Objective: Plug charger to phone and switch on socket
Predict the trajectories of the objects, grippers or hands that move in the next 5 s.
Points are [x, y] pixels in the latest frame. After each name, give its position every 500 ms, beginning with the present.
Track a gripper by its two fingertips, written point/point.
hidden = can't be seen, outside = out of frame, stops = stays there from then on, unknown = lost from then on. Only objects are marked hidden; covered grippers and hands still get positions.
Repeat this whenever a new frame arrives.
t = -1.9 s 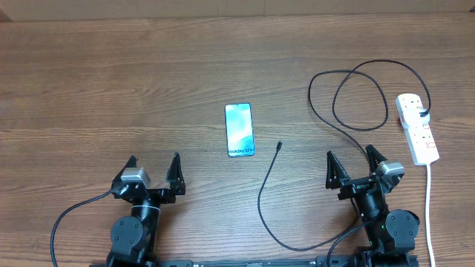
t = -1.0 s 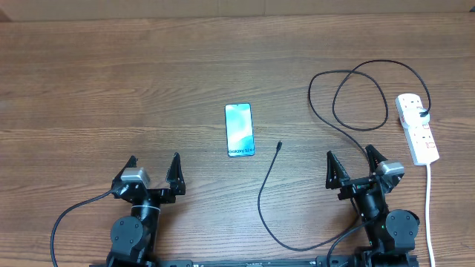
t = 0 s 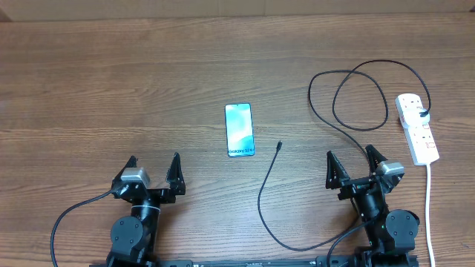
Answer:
robot's left gripper: [137, 158]/[174, 156] [137, 158]/[174, 156] [137, 158]/[174, 156] [137, 158]/[174, 156] [137, 158]/[174, 156] [137, 156]/[174, 155] [114, 150]/[161, 151] [109, 109]/[163, 116] [156, 71]/[202, 76] [185, 81]/[224, 83] [226, 109]/[226, 109]

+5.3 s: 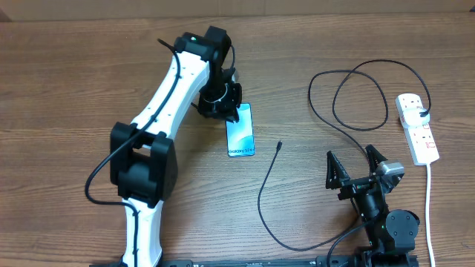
blue-screen Galaxy phone: [240, 130] [240, 130] [240, 130] [240, 130] [240, 130] [240, 130] [239, 130] [243, 126] [247, 121] [250, 121] [253, 121]
robot's left gripper: [235, 120]/[236, 120] [221, 118]/[255, 116] [222, 117]/[256, 115] [225, 123]/[253, 119] [225, 126]/[252, 122] [225, 127]/[249, 124] [227, 126]/[248, 124] [234, 123]/[254, 120] [238, 114]/[258, 111] [240, 115]/[261, 112] [244, 115]/[265, 112]
robot's right gripper: [331, 153]/[367, 147] [331, 153]/[367, 147] [331, 153]/[367, 147] [331, 153]/[367, 147] [331, 153]/[367, 147] [331, 153]/[367, 147] [331, 152]/[367, 147] [334, 151]/[371, 146] [316, 160]/[345, 151] [310, 117]/[337, 117] [282, 114]/[301, 119]

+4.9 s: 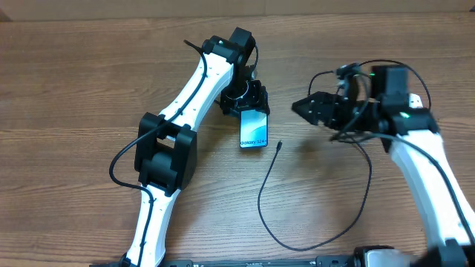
blue-screen Galaxy phone: [253, 121] [254, 122] [254, 123] [255, 122] [255, 112] [257, 95] [258, 84] [258, 82] [258, 83] [263, 91] [267, 99]
robot's left gripper: [244, 115]/[264, 112] [245, 117]/[266, 113] [245, 116]/[266, 112] [244, 115]/[271, 110] [244, 104]/[268, 93] [261, 81]/[268, 74] [265, 75]/[268, 70] [266, 72]/[267, 69] [266, 72]/[267, 70] [274, 77]/[274, 77] [265, 103]/[265, 103]
robot's right gripper: [291, 110]/[310, 115] [255, 124]/[270, 127] [254, 128]/[257, 129] [256, 132]/[256, 132] [263, 121]/[263, 121] [258, 102]/[258, 102] [258, 95]/[258, 95] [258, 93]/[258, 93] [257, 92]/[257, 92] [252, 83]/[255, 100] [271, 79]/[274, 98]

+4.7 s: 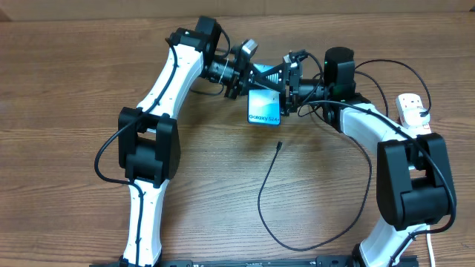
blue-screen Galaxy phone: [265, 94] [269, 103] [273, 111] [271, 108] [267, 98] [265, 101] [267, 100] [269, 96] [269, 94] [270, 91] [271, 89]
robot's left gripper: [271, 88]/[271, 88] [262, 111]/[263, 111] [279, 112]/[279, 112] [281, 104]/[281, 104] [273, 96]/[273, 96] [272, 95]/[272, 95] [275, 94]/[275, 94] [276, 90]/[276, 90] [276, 90]/[276, 90] [276, 90]/[276, 90] [278, 86]/[278, 85]
robot's right gripper: [256, 81]/[259, 98] [282, 85]/[286, 106] [296, 100]/[308, 124] stops

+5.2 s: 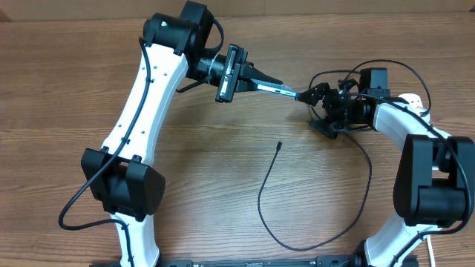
blue-screen Galaxy phone: [272, 88] [266, 98] [260, 108] [242, 111] [221, 111] [229, 113] [244, 114] [253, 108] [242, 102] [241, 104] [241, 107]
robot's left gripper: [278, 85]/[278, 85] [276, 89]/[276, 89] [260, 101]/[260, 101] [217, 104]/[217, 104] [211, 97]/[212, 96] [224, 90]/[224, 90] [248, 99]/[248, 99] [263, 101]/[263, 101] [250, 94]/[250, 94] [250, 96]/[250, 96] [252, 101]/[252, 101]
robot's right gripper: [298, 99]/[311, 123] [298, 99]/[311, 123] [298, 99]/[311, 123] [298, 99]/[311, 123] [298, 99]/[311, 122] [298, 99]/[311, 123] [298, 99]/[311, 123] [298, 99]/[311, 122] [309, 120]/[309, 121] [325, 132]/[325, 132] [301, 138]/[304, 138]

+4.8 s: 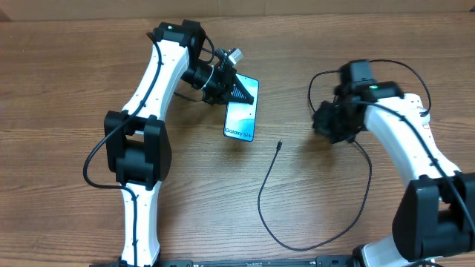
blue-screen Galaxy phone: [241, 108] [240, 105] [235, 105] [236, 103] [238, 98] [241, 94] [242, 93] [242, 94] [242, 94] [250, 77] [256, 81]
robot's left gripper: [251, 101]/[251, 101] [247, 98]/[247, 98] [243, 99]/[243, 99] [245, 96]/[245, 96] [246, 91]/[246, 91] [249, 86]/[249, 86] [251, 86]/[251, 86] [251, 86]/[251, 86] [251, 86]/[251, 86] [260, 69]/[260, 69] [263, 72]/[263, 72]
robot's right gripper: [314, 133]/[314, 133] [292, 141]/[296, 142] [284, 138]/[293, 140] [282, 141]/[298, 146] [278, 140]/[295, 146] [279, 145]/[293, 152] [275, 144]/[293, 153] [278, 142]/[296, 151] [278, 142]/[296, 151] [279, 143]/[295, 151] [283, 144]/[298, 152]

